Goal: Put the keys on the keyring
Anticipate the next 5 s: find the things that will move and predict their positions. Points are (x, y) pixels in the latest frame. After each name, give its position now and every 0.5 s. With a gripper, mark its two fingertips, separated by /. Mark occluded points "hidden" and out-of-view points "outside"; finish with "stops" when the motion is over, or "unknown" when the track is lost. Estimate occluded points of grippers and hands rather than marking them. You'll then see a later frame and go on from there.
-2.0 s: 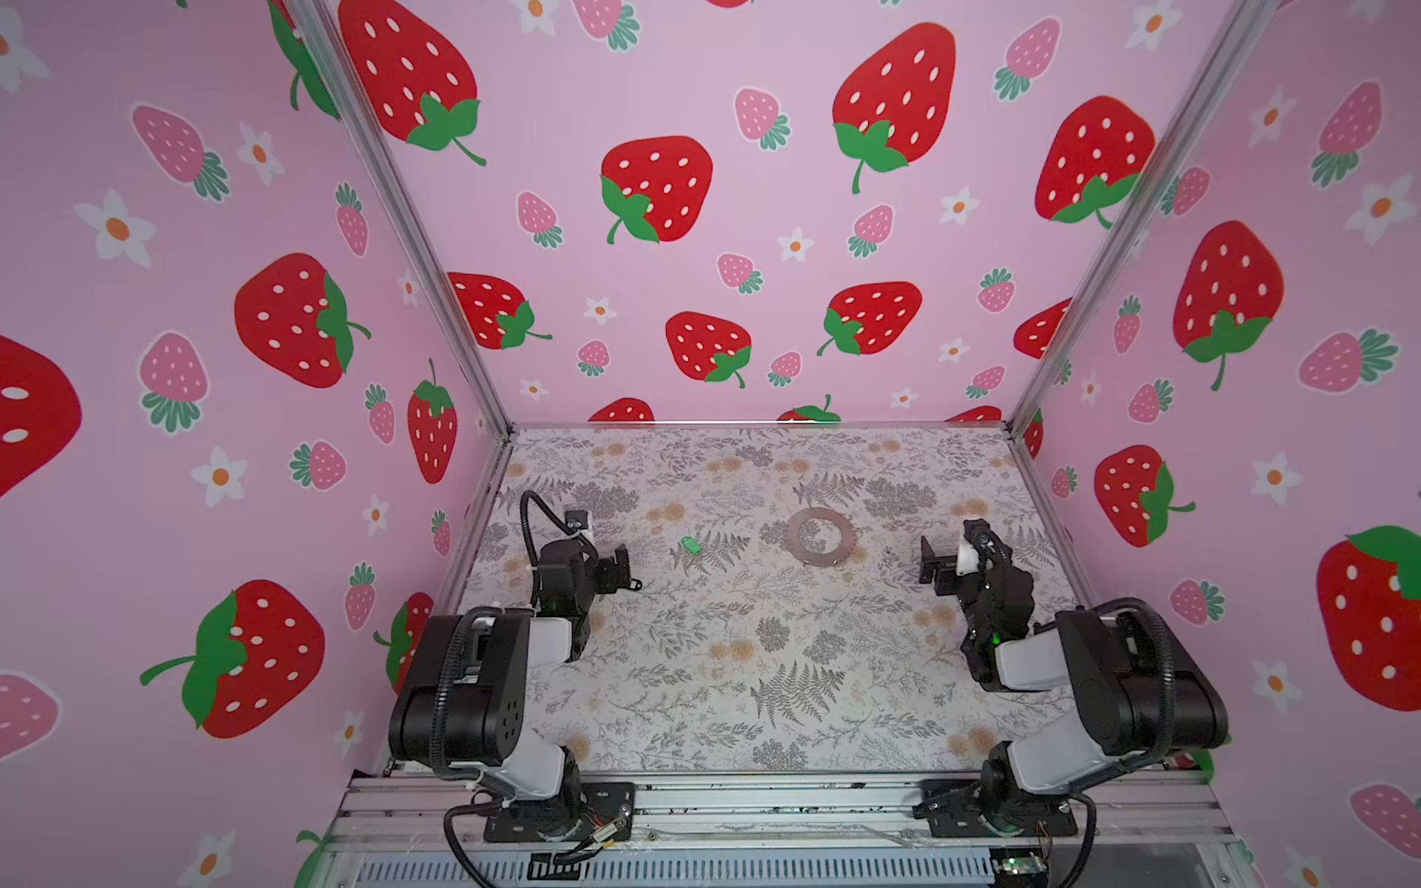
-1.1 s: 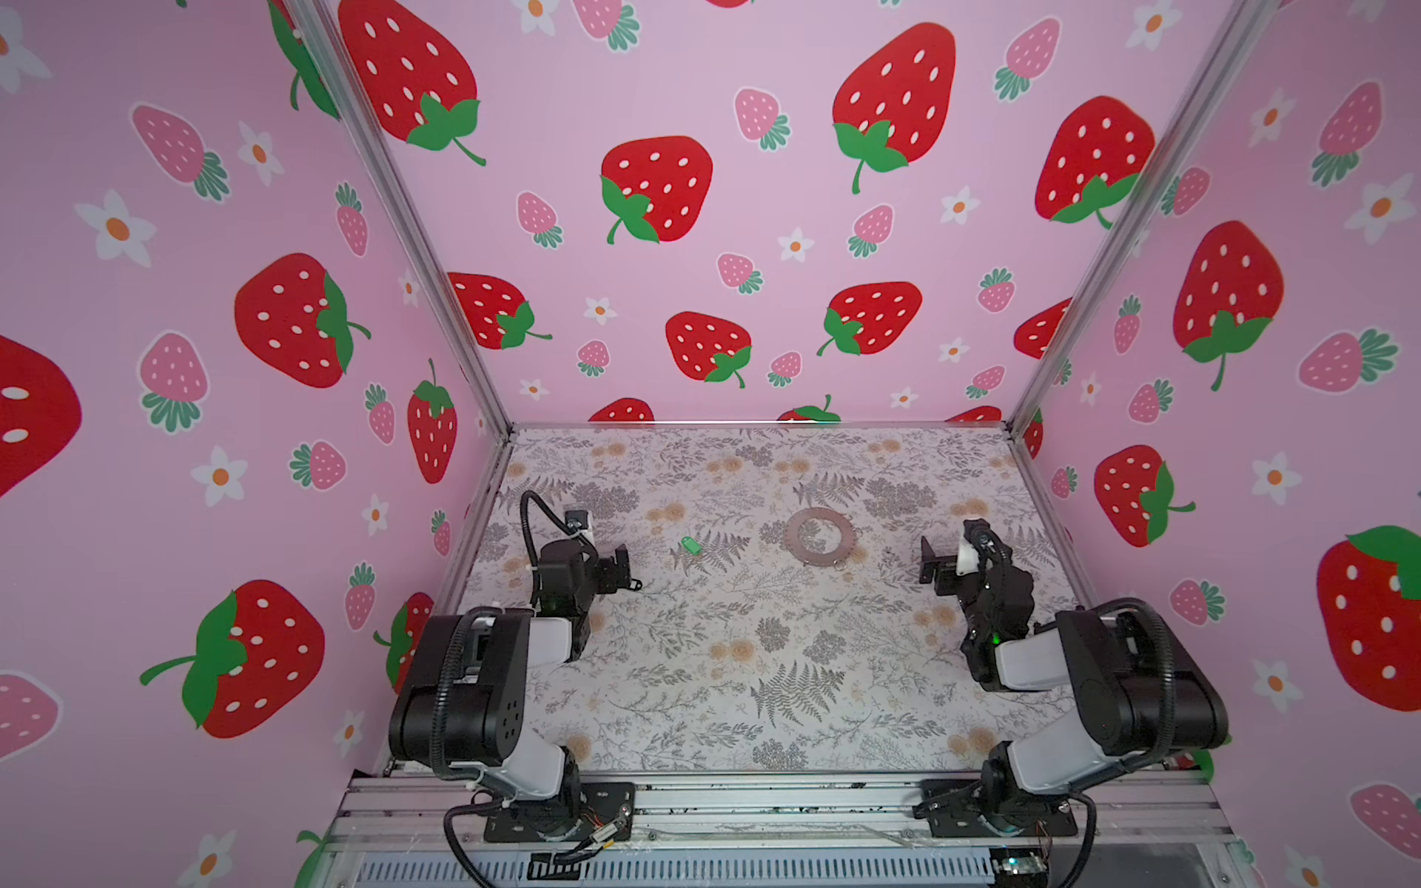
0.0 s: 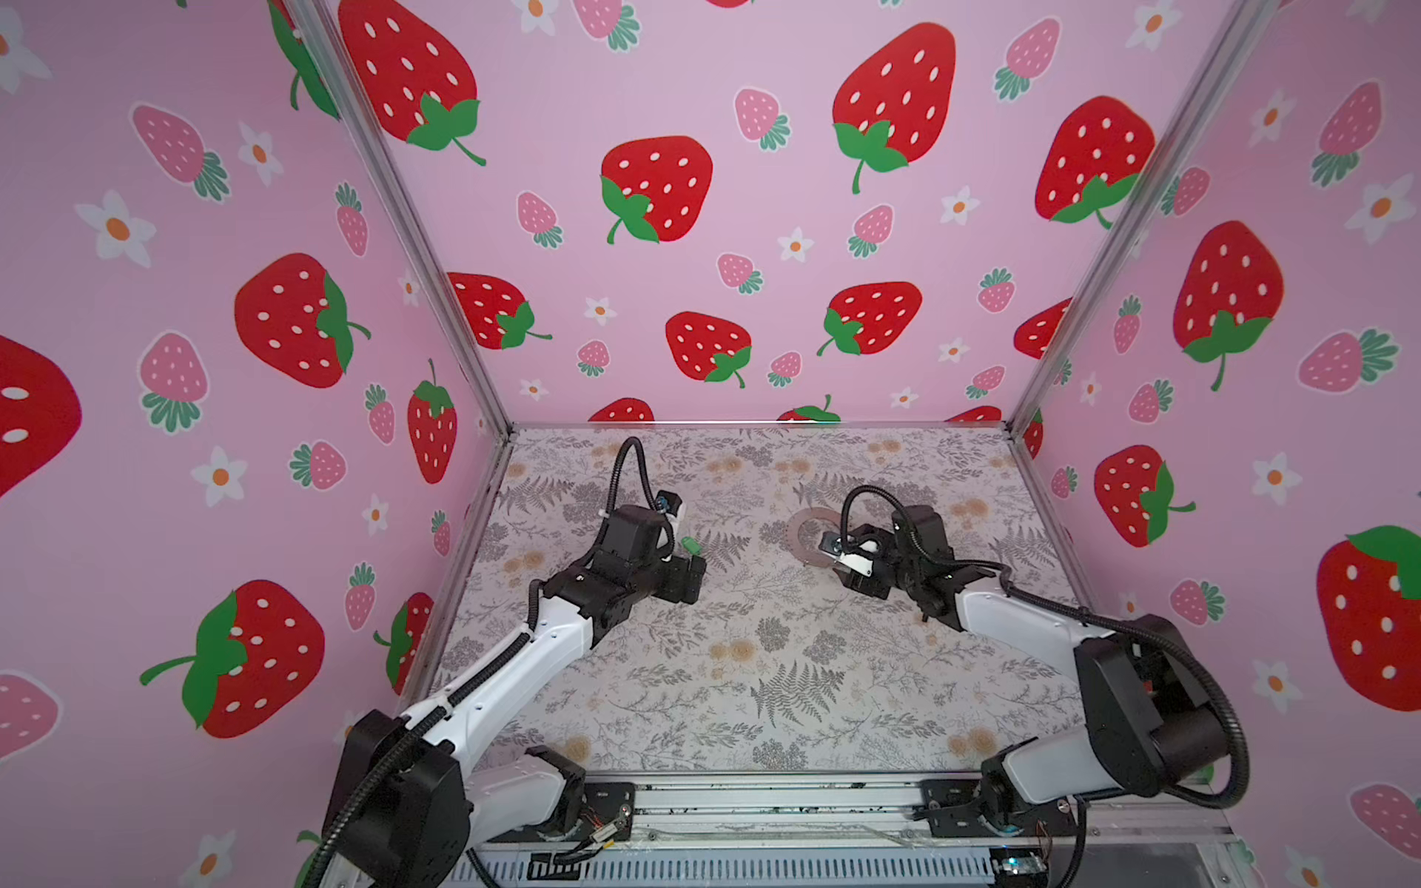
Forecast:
large flat metal keyring: (819, 535) (819, 535) (819, 535) (819, 535) (819, 535) (819, 535) (819, 535) (808, 535) (779, 535) (768, 540) (774, 553)
robot's left gripper: (655, 553)/(703, 567) (666, 551)/(710, 567) (667, 548)/(711, 566) (668, 547)/(710, 566) (668, 546)/(710, 566) (667, 548)/(709, 568) (666, 549)/(709, 569) (672, 550)/(710, 576) (679, 536)/(712, 567) (693, 535)/(720, 565) (724, 546)/(741, 576)
robot's right gripper: (833, 568)/(845, 536) (822, 560)/(826, 533) (812, 553)/(813, 530) (806, 559)/(805, 541) (806, 563)/(804, 549) (804, 563)/(803, 555) (804, 563)/(803, 560) (791, 543)/(791, 542) (773, 525)/(773, 524) (771, 504)/(771, 504) (780, 522)/(780, 521)

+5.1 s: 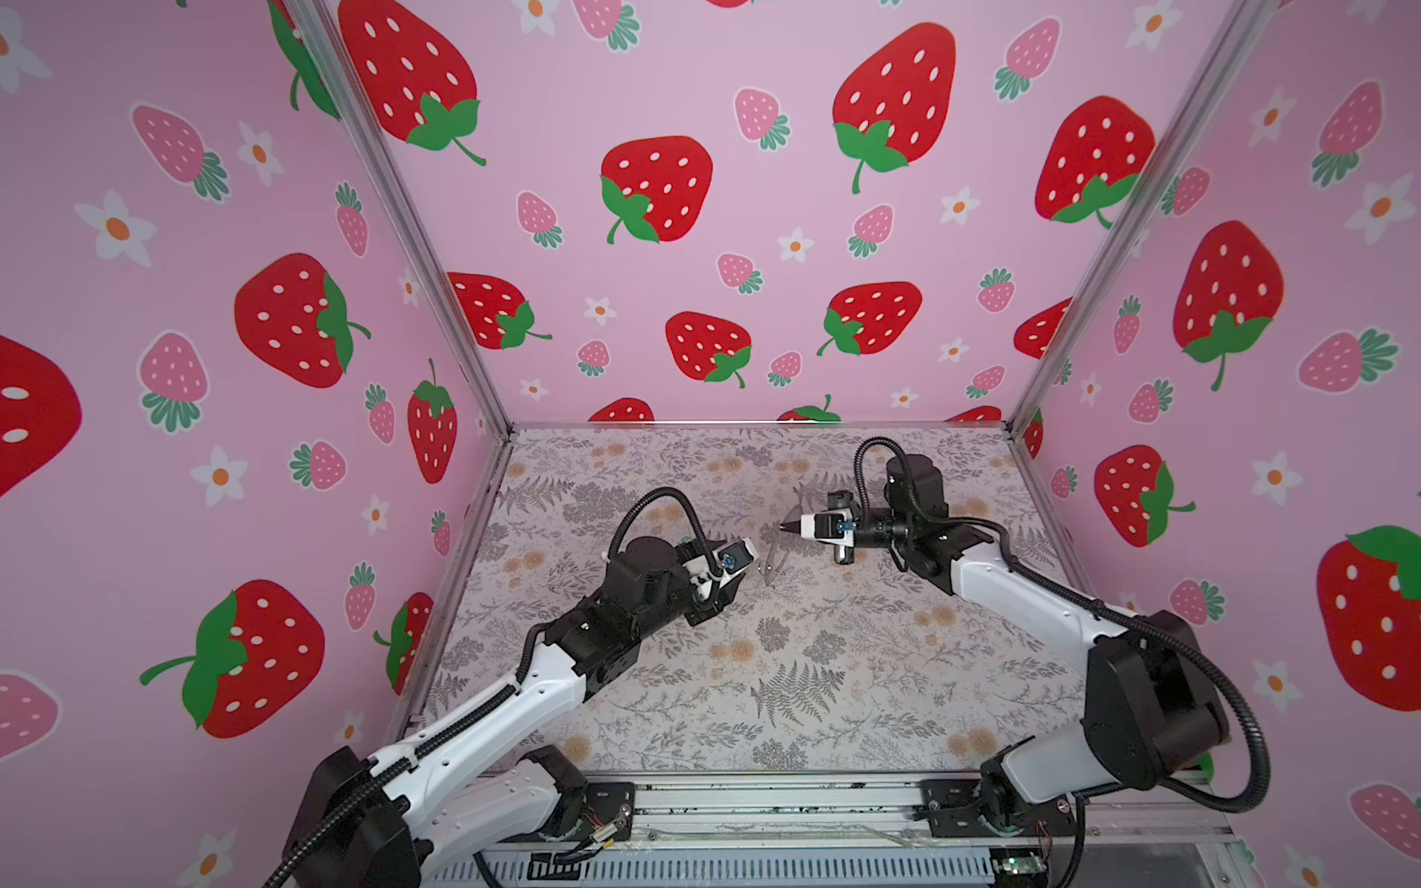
robot's left gripper: (724, 544)/(741, 573) (743, 541)/(752, 562) (760, 544)/(764, 556) (773, 546)/(776, 557) (776, 545)/(779, 553) stops

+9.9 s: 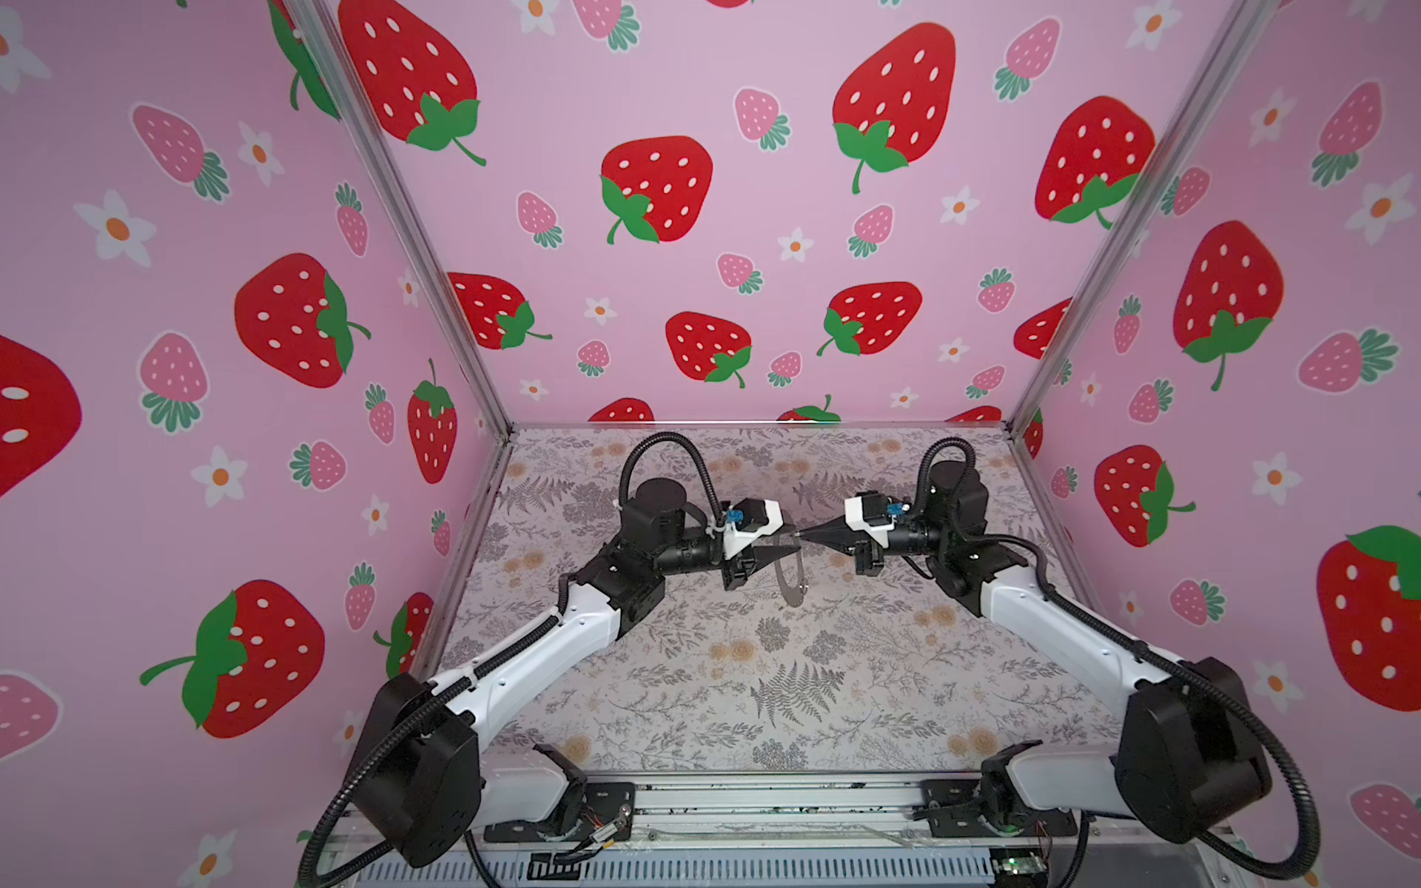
robot's left gripper: (792, 528)/(797, 546) (779, 517)/(784, 540) (786, 526)/(791, 547) (789, 528)/(791, 537) (793, 532)/(793, 532) (788, 519)/(788, 519) (796, 527)/(796, 527) (798, 530)/(798, 531) (800, 532)/(800, 533) (793, 528)/(798, 549) (773, 523)/(779, 548)

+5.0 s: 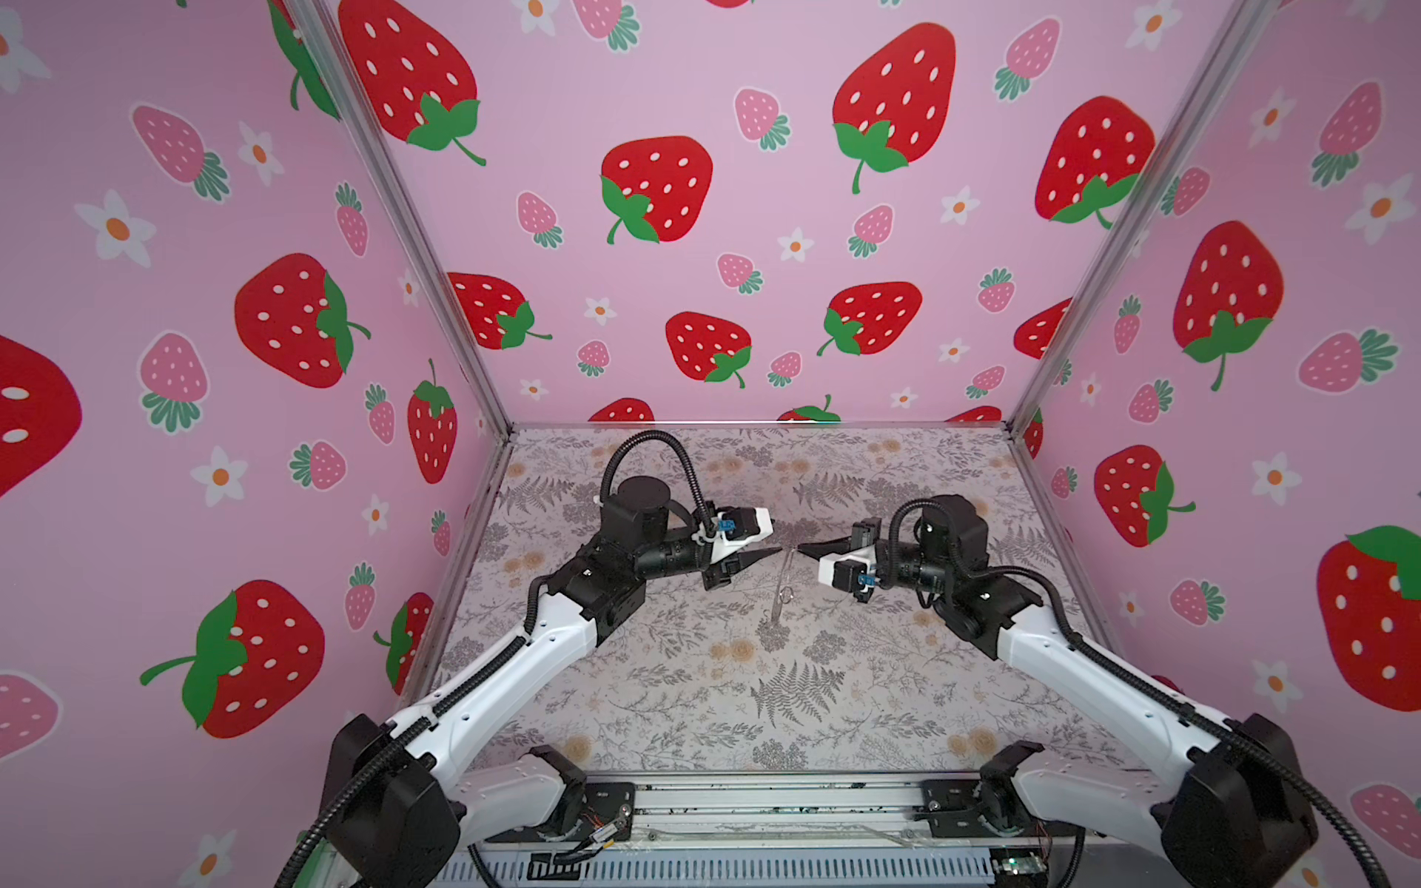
robot's left gripper: (773, 523)/(779, 548) (766, 535)/(771, 558) (718, 526)/(730, 542) (673, 533)/(685, 534) (708, 543)/(721, 544) (702, 549)/(715, 549) (702, 550)/(714, 548) (701, 553)/(711, 552) stops

